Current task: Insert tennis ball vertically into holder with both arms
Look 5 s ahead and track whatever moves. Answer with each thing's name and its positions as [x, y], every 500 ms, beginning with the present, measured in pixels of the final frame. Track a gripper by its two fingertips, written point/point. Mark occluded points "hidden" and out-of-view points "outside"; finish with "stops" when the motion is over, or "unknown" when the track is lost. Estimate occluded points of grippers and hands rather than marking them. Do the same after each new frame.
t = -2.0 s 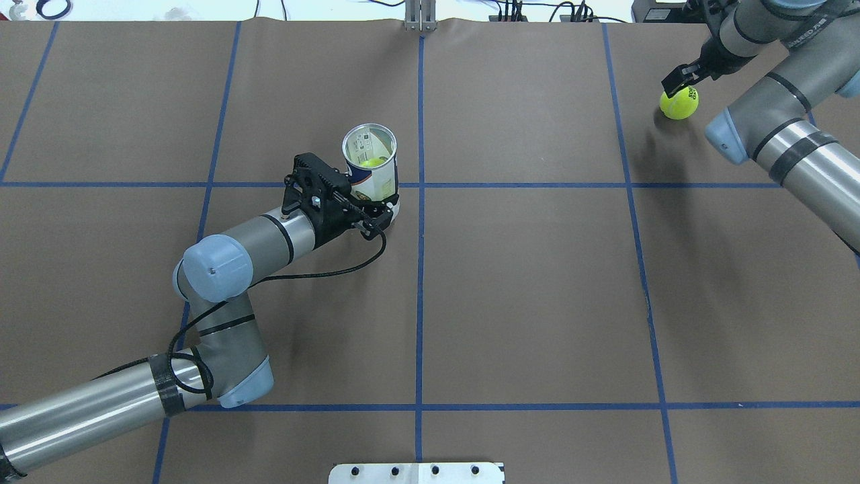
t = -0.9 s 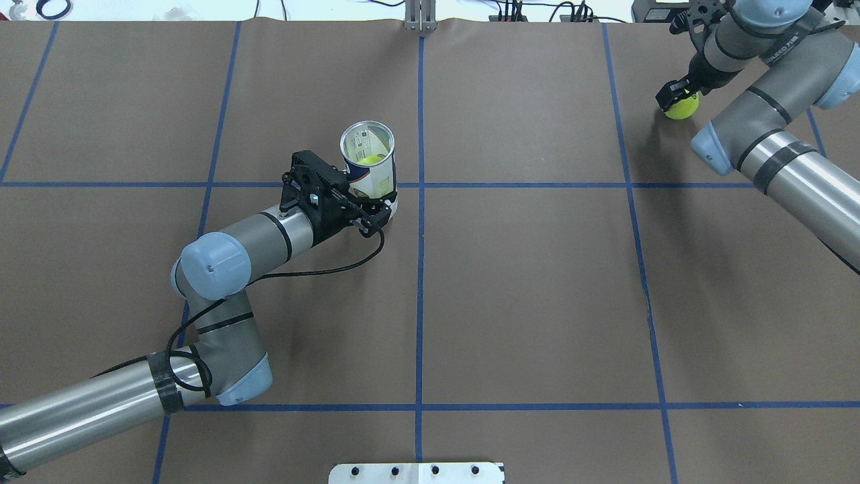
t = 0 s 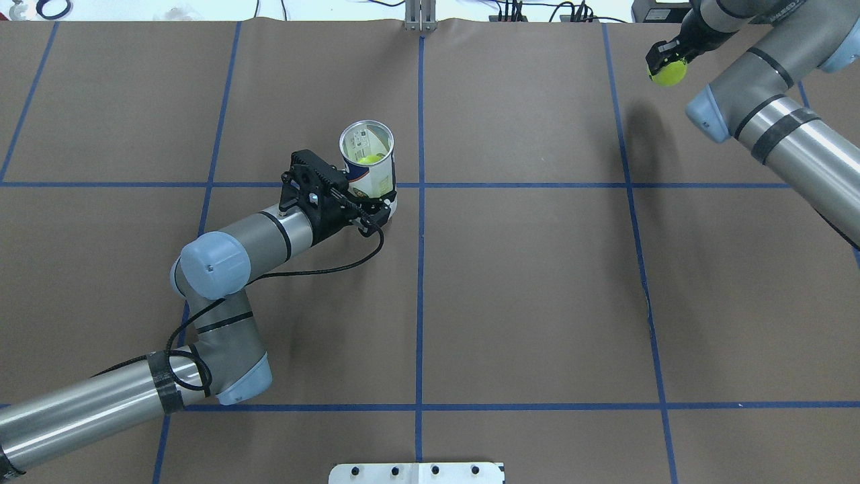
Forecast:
yellow tennis ball: [668, 69] [610, 18] [506, 14] [416, 50] [361, 105] [360, 122] [366, 153] [372, 191] [368, 182] stops
robot's right gripper: [652, 70]/[681, 60] [597, 12]/[631, 13] [483, 3]/[523, 17] [385, 34]/[430, 51] [340, 99]/[384, 110] [338, 116]/[380, 125] [341, 117]/[391, 127] [335, 111]/[398, 124] [341, 102]/[404, 116] [345, 99]/[408, 113] [355, 102]/[417, 116]

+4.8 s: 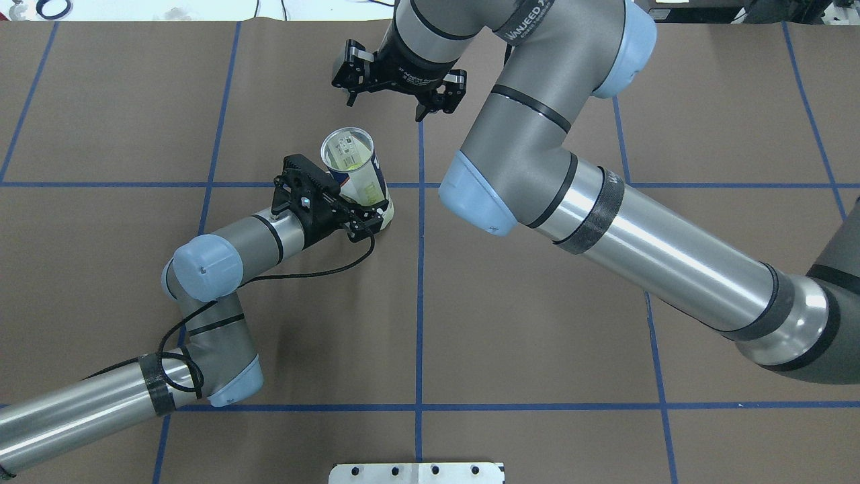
robot's left gripper: [349, 174]/[385, 202] [351, 174]/[387, 203] [344, 178]/[381, 207] [323, 186]/[359, 215] [315, 189]/[351, 219] [288, 204]/[324, 234] [165, 182]/[201, 208] [34, 127]/[81, 142] outside outside outside
robot's right gripper: [353, 102]/[415, 116] [359, 99]/[421, 113] [361, 97]/[423, 111] [366, 98]/[427, 112] [371, 97]/[432, 112] [386, 100]/[447, 115] [535, 101]/[590, 101] [680, 108]/[731, 94] [809, 114]/[854, 99] outside outside

